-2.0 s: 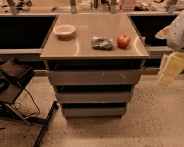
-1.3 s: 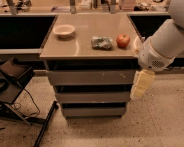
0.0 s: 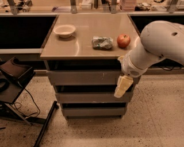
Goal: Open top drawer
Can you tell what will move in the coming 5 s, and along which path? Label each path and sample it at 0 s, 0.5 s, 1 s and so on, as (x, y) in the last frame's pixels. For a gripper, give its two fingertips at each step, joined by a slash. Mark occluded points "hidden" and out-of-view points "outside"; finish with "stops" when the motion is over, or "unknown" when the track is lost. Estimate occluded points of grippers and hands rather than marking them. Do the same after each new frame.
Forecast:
robot gripper with yellow fingers: (118, 59)/(117, 96) (118, 58)/(116, 95) (117, 57)/(114, 94) (116, 60)/(113, 93) (116, 62)/(113, 93) (115, 64)/(112, 92) (113, 68)/(109, 93) (113, 68)/(109, 91) (114, 69)/(109, 86) (114, 70)/(110, 81) (114, 71)/(110, 82)

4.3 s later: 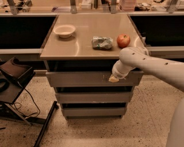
gray top drawer: (95, 74) (95, 75) (95, 78) (95, 78) (95, 79) (95, 81) (95, 83) stops
robot gripper with yellow fingers: (114, 70)/(110, 80) (114, 71)/(110, 81) (112, 78)/(111, 87) (112, 78)/(111, 88) (113, 80)/(111, 90) (113, 83)/(112, 94) (113, 87)/(112, 98) (113, 88)/(112, 99) (114, 89)/(112, 100) (114, 89)/(112, 101) (114, 90)/(112, 102)

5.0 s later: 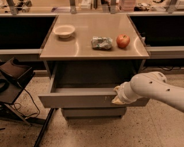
robot gripper with yellow fingers: (114, 90)/(112, 102) (114, 91)/(113, 103) (114, 91)/(113, 104) (115, 92)/(113, 104) (115, 92)/(113, 105) (115, 93)/(113, 105) (115, 94)/(114, 106) (115, 94)/(114, 107) (115, 95)/(113, 108) stops

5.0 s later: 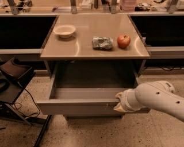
gray top drawer: (95, 88) (95, 88) (95, 88) (95, 89) (95, 89) (95, 90) (95, 90) (95, 90) (95, 91) stops
robot gripper with yellow fingers: (116, 96)/(114, 109) (116, 97)/(114, 109) (116, 97)/(114, 110) (116, 98)/(114, 111) (116, 99)/(114, 112) (116, 100)/(114, 112) (116, 100)/(114, 113) (116, 101)/(114, 114) (116, 102)/(114, 115) (116, 103)/(114, 116) (117, 104)/(115, 117)

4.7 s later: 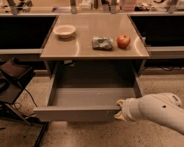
gray top drawer: (95, 92) (95, 92) (95, 93) (95, 94) (95, 94) (95, 95) (96, 95) (96, 96) (96, 96) stops
robot gripper with yellow fingers: (116, 103)/(114, 116) (117, 104)/(115, 118) (117, 106)/(115, 119) (117, 107)/(115, 121) (117, 108)/(115, 123) (117, 109)/(115, 123) (118, 110)/(115, 124) (118, 111)/(115, 125) (118, 111)/(115, 126) (118, 112)/(115, 127) (118, 113)/(115, 128)

